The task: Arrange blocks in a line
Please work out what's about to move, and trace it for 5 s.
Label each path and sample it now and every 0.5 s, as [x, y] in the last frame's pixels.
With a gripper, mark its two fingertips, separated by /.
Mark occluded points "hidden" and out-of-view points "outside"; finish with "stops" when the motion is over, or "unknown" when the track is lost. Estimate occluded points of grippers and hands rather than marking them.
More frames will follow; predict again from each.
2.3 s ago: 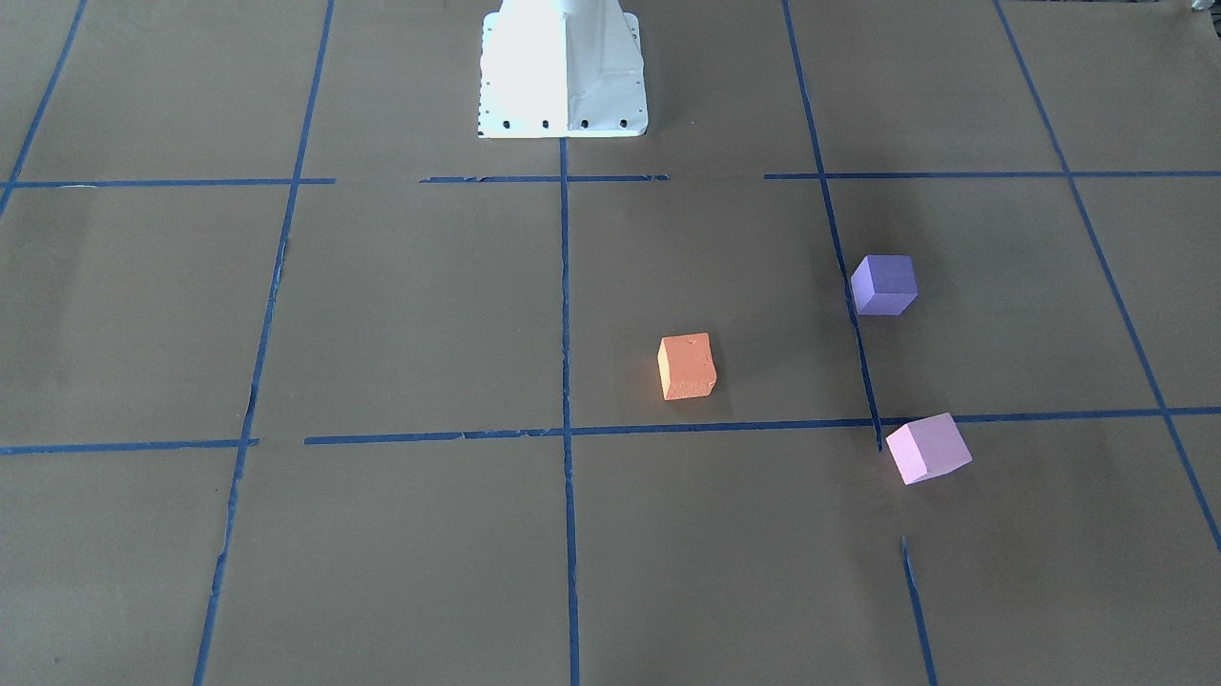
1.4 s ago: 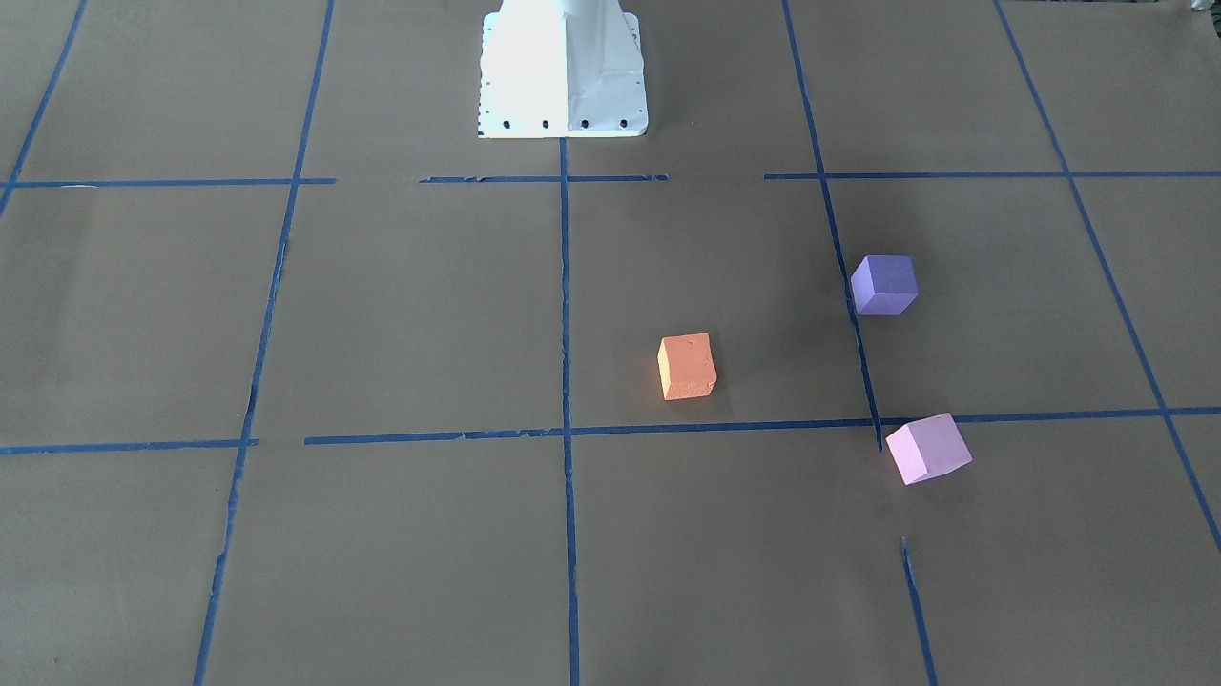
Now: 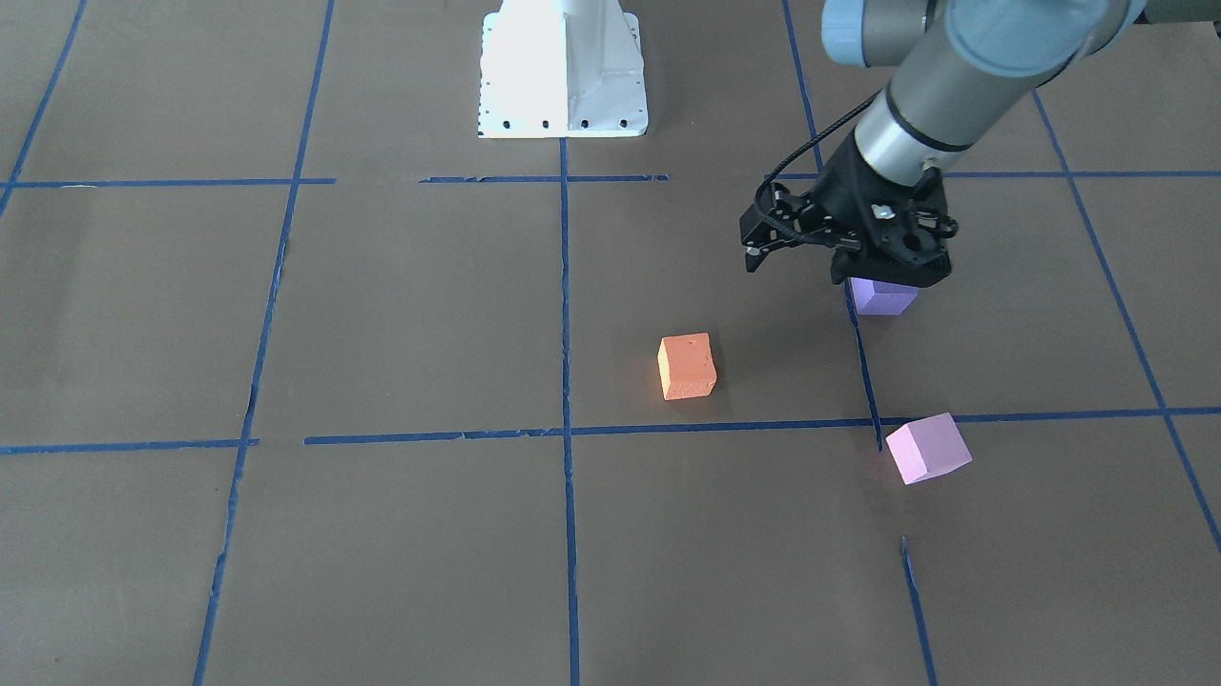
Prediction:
orange block: [687, 366] [687, 366] [687, 366] [687, 366] [687, 366] [688, 367] [690, 369] [701, 364] [746, 344] [807, 349] [868, 354]
robot's left gripper: [835, 276]/[756, 263] [766, 303]/[690, 297] [728, 318]/[657, 322] [723, 348]/[655, 359] [728, 362]/[661, 374] [718, 363]/[653, 372] [709, 361]/[652, 367] [708, 363]/[667, 368] [763, 332]/[721, 337] [854, 348]/[815, 351] [921, 354]/[881, 356]

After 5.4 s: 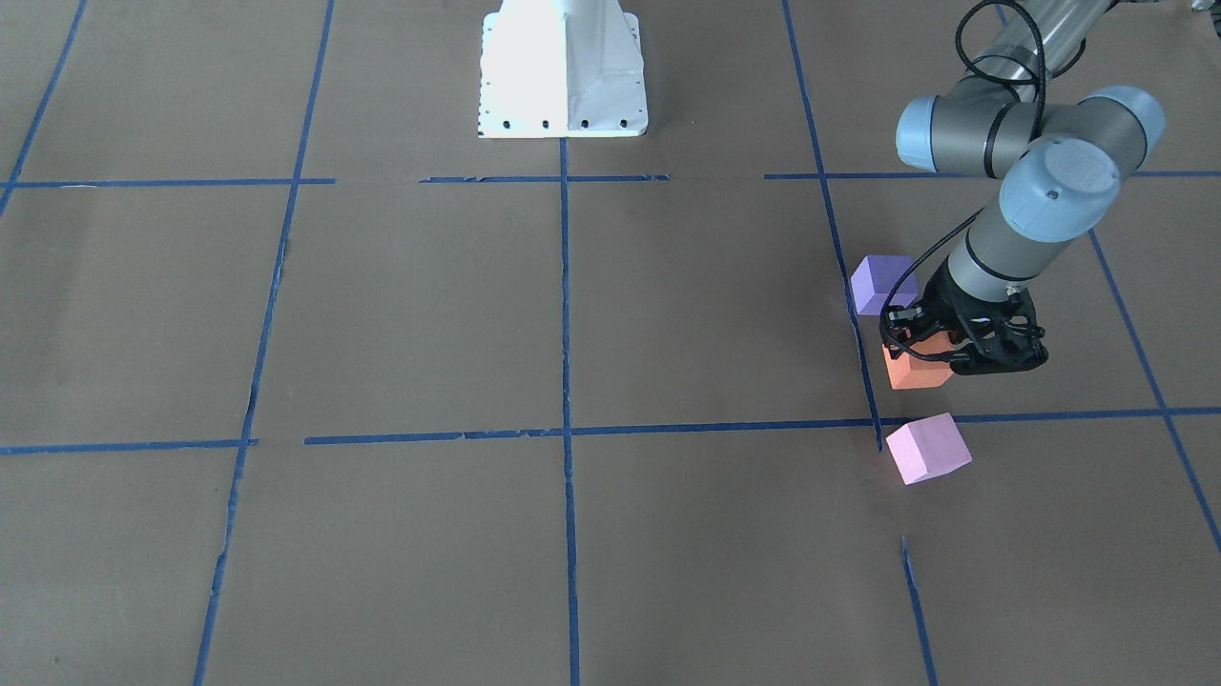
orange block: [918, 358] [919, 364] [916, 360] [912, 356] [910, 362] [895, 359] stops
robot's left gripper: [930, 353]/[891, 356] [932, 362]/[894, 364] [923, 356]/[886, 358] [924, 355]/[887, 358] [921, 360]/[885, 363] [915, 355]/[877, 357] [929, 351]/[866, 354] [926, 335]/[860, 333] [1033, 332]/[953, 320] outside/[1189, 290] outside

